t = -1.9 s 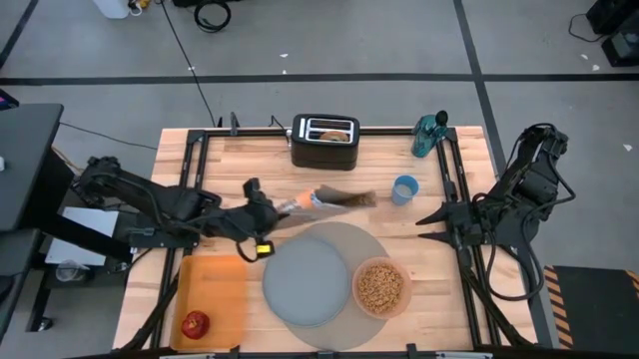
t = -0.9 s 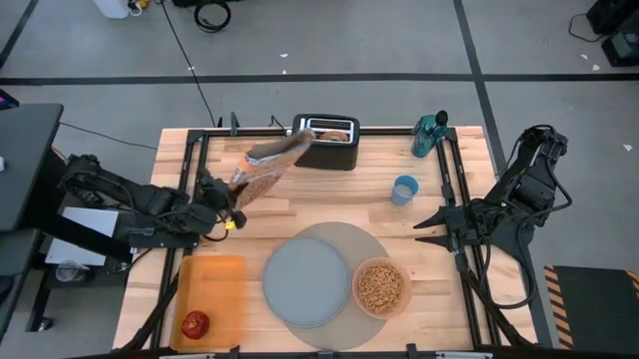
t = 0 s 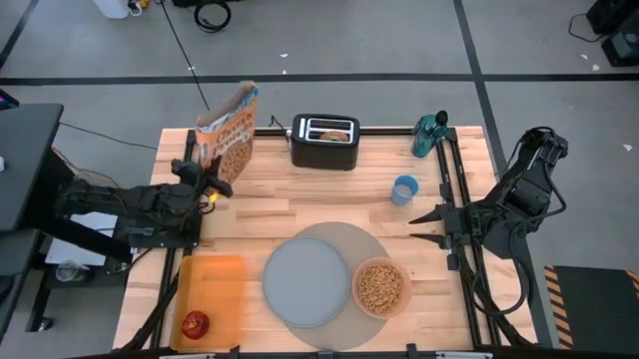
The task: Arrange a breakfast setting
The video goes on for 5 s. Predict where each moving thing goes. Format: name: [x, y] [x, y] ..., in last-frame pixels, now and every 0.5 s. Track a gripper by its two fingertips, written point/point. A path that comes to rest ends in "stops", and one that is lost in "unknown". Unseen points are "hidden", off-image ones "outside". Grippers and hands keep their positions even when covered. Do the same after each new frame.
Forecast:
orange cereal box: [227, 137] [216, 131] [206, 125] [200, 122] [200, 123] [201, 127] stops
robot's left gripper: [220, 155]/[220, 155] [208, 145]/[208, 145] [202, 143]/[202, 143] [201, 142]/[201, 142] [199, 143]/[204, 143] [194, 140]/[210, 140] [184, 124]/[203, 126] [174, 107]/[195, 111] [227, 156]/[226, 178] [256, 191]/[255, 205] [258, 204]/[257, 216]
robot's right gripper: [410, 235]/[409, 224] [410, 236]/[409, 226] [409, 238]/[408, 227] [409, 239]/[408, 228] [409, 240]/[408, 229] [409, 240]/[408, 229] [408, 241]/[407, 230] [408, 241]/[407, 230] [406, 237]/[406, 226] [396, 231]/[396, 220] [362, 208]/[363, 199]

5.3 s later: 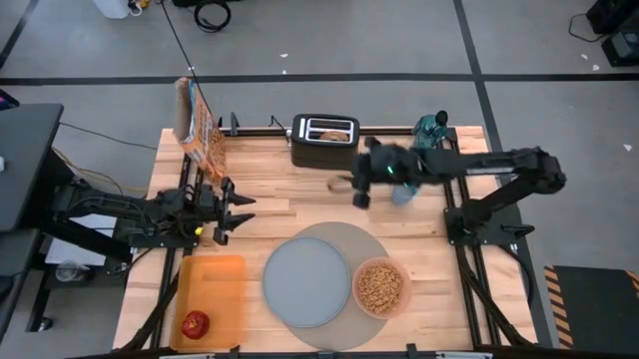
bagel half: [333, 141] [333, 141] [333, 141] [333, 141] [333, 141] [333, 141] [332, 139] [327, 132] [324, 155] [321, 216] [322, 259]
robot's right gripper: [339, 176]/[341, 167] [331, 146]/[334, 137] [332, 138]/[334, 128] [331, 134]/[333, 124] [332, 138]/[334, 128] [336, 138]/[338, 131] [335, 135]/[336, 132] [332, 128]/[332, 125] [326, 136]/[326, 132] [323, 206]/[322, 203] [322, 245]/[322, 243]

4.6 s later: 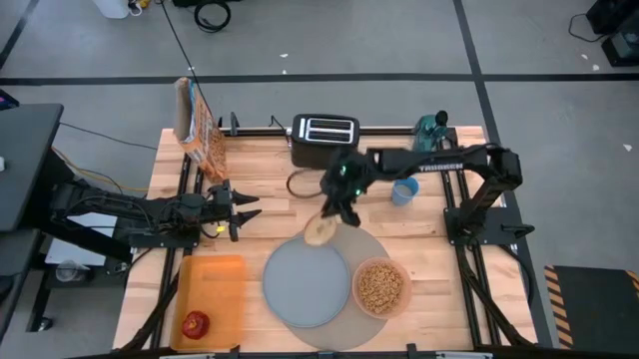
bagel half: [321, 229] [323, 266] [326, 271] [329, 276] stops
robot's left gripper: [259, 199]/[262, 210] [259, 199]/[262, 210] [259, 201]/[262, 211] [260, 202]/[262, 212] [260, 203]/[262, 213] [260, 208]/[262, 218] [261, 210]/[261, 221] [245, 262]/[250, 272] [218, 302]/[230, 309] [196, 320]/[209, 326] [190, 316]/[199, 326]
robot's right gripper: [322, 218]/[321, 215] [323, 253]/[323, 251] [327, 270]/[327, 268] [329, 270]/[330, 264] [326, 248]/[326, 238] [342, 237]/[343, 226] [343, 220]/[343, 208] [350, 214]/[351, 203] stops

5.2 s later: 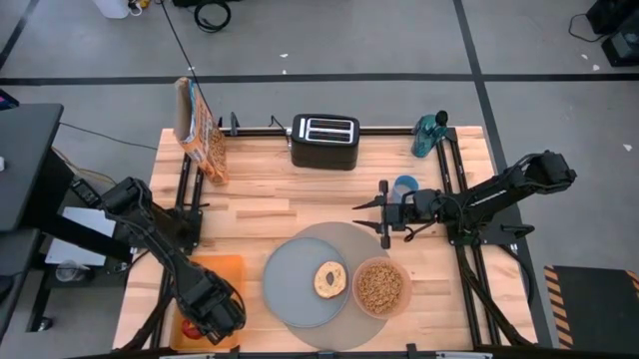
red apple: [196, 324] [194, 325] [192, 326] [191, 327] [192, 324] [202, 309] [235, 291] [270, 282] [289, 279] [291, 277] [292, 273]
robot's left gripper: [189, 319]/[198, 330] [186, 323]/[192, 330] [185, 324]/[190, 332] [187, 328]/[188, 328] [186, 326]/[187, 326] [193, 307]/[193, 308] [227, 289]/[228, 289] [274, 274]/[274, 275] [283, 276]/[283, 276] [284, 274]/[284, 275] [284, 268]/[287, 275]

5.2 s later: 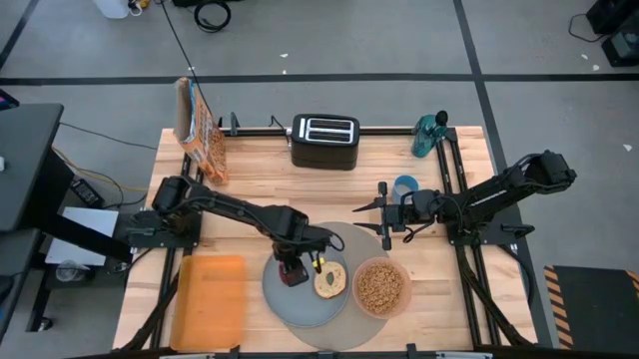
red apple: [293, 272] [302, 270] stops
robot's left gripper: [285, 262]/[289, 271] [281, 251]/[286, 264] [297, 230]/[300, 242] [293, 231]/[295, 241] [306, 224]/[309, 233] [309, 246]/[310, 262] [301, 258]/[305, 272] [304, 236]/[315, 244] [303, 243]/[317, 253] [304, 251]/[317, 258] [307, 259]/[315, 265]
robot's right gripper: [353, 223]/[352, 211] [353, 223]/[352, 212] [353, 223]/[352, 211] [353, 223]/[353, 211] [349, 220]/[348, 209] [344, 224]/[344, 212] [342, 227]/[341, 216] [342, 226]/[341, 214] [344, 219]/[344, 208] [359, 205]/[362, 194] [361, 206]/[364, 196]

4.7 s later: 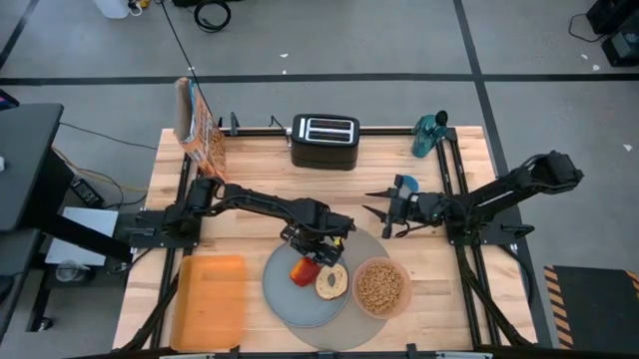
red apple: [305, 271] [305, 270] [305, 269] [306, 268] hidden hidden hidden [289, 279] stops
robot's left gripper: [303, 256]/[314, 262] [309, 260]/[315, 265] [315, 261]/[316, 261] [318, 257]/[318, 257] [316, 254]/[317, 254] [310, 266]/[310, 267] [304, 269]/[304, 270] [297, 267]/[298, 268] [293, 275]/[293, 276] [292, 278]/[293, 280] [291, 281]/[292, 283]

